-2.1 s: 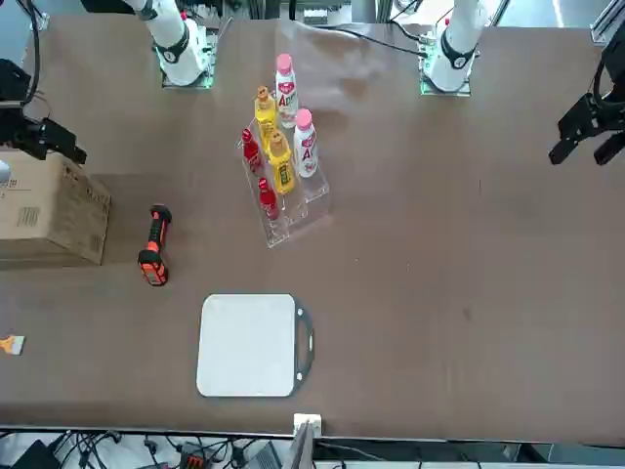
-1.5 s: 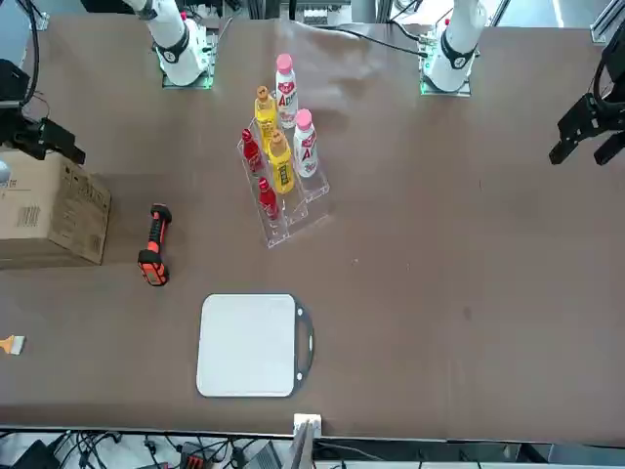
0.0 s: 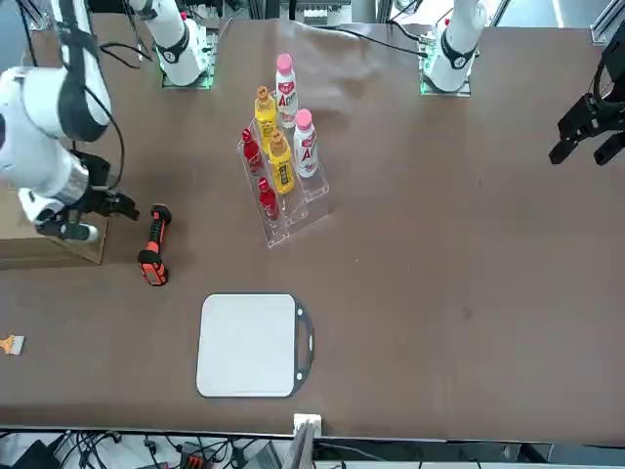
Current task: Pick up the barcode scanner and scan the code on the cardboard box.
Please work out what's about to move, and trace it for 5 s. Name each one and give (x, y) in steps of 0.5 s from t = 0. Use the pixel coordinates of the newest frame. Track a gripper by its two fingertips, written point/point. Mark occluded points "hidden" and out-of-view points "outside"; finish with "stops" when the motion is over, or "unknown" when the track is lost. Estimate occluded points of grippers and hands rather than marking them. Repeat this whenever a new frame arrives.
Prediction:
left gripper: (134, 219)/(139, 215) (143, 225)/(148, 221) (148, 233)/(155, 229) (150, 241)/(158, 238) (146, 251)/(160, 249) (144, 252)/(163, 248) (144, 248)/(165, 244) (144, 246)/(168, 243) (146, 249)/(171, 248) (147, 253)/(173, 253) (147, 253)/(172, 253)

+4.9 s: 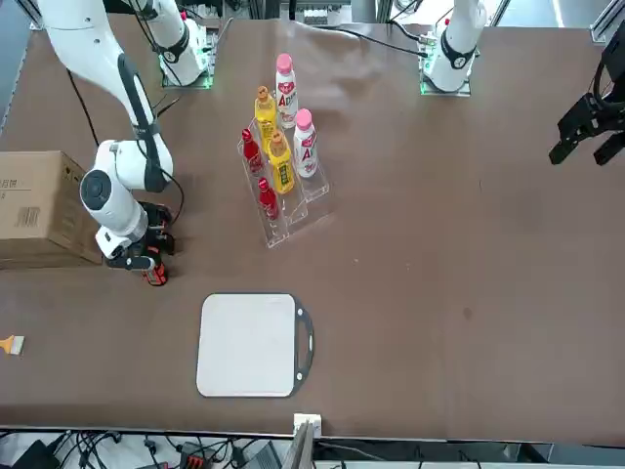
orange and black barcode scanner: (154, 246) (154, 246) (155, 245) (151, 240) (136, 229) (120, 218) (88, 193) (50, 164) (21, 146) (17, 161) (15, 170)
left gripper: (147, 253)/(172, 253) (147, 252)/(171, 253) (151, 248)/(168, 250) (148, 241)/(165, 243) (131, 230)/(149, 232) (115, 219)/(133, 221) (82, 195)/(102, 198) (43, 168)/(65, 172) (14, 151)/(37, 156) (10, 166)/(32, 171) (8, 175)/(31, 179)

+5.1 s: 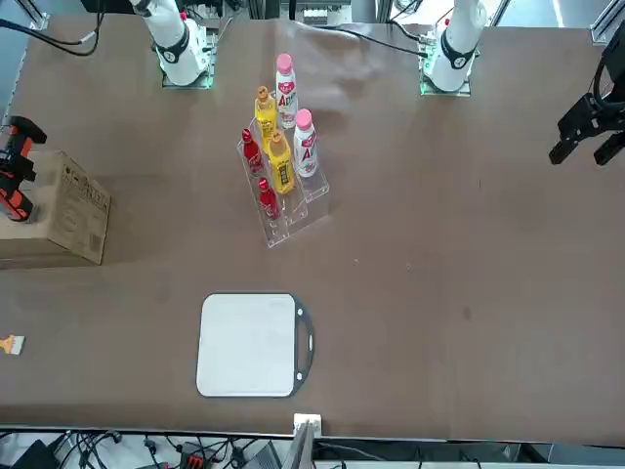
orange and black barcode scanner: (16, 170) (15, 169) (15, 170) (17, 170) (24, 171) (49, 180) (83, 196) (116, 209) (143, 215) (147, 218) (152, 221)
left gripper: (9, 175)/(31, 180) (7, 173)/(30, 178) (7, 174)/(29, 179) (9, 174)/(32, 180) (17, 176)/(40, 181) (43, 185)/(66, 188) (78, 200)/(99, 203) (110, 211)/(129, 213) (138, 215)/(154, 217) (143, 218)/(159, 220) (147, 221)/(164, 223)

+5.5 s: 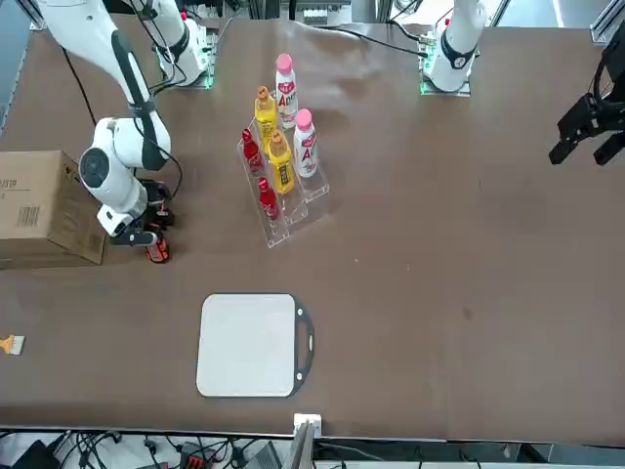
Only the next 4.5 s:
left gripper: (152, 224)/(169, 226) (153, 224)/(170, 226) (151, 227)/(172, 228) (147, 231)/(173, 232) (146, 232)/(172, 232) (133, 223)/(161, 222) (107, 203)/(141, 200) (50, 171)/(88, 169) (20, 170)/(66, 170) (17, 178)/(61, 183)

